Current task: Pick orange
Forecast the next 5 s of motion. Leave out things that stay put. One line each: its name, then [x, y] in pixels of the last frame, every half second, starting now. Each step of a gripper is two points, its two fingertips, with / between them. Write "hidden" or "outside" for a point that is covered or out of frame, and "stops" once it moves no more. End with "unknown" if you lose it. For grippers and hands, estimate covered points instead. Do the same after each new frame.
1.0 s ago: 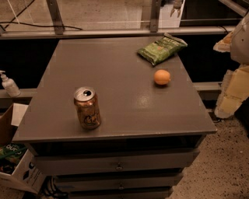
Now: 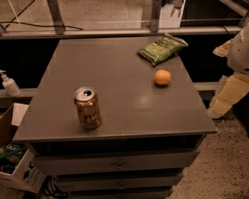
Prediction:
orange: [162, 77] [162, 77] [162, 77] [162, 77] [162, 77] [162, 77] [162, 77] [162, 77] [160, 78] [164, 72] [168, 66]
robot gripper: [212, 115]/[214, 52] [195, 107]/[205, 53] [176, 96]/[191, 51] [174, 95]/[189, 51] [166, 92]/[183, 51] [161, 94]/[179, 56] [157, 95]/[176, 60] [153, 94]/[170, 65] [151, 90]/[161, 72] [156, 83]/[166, 66] [162, 75]/[170, 61]

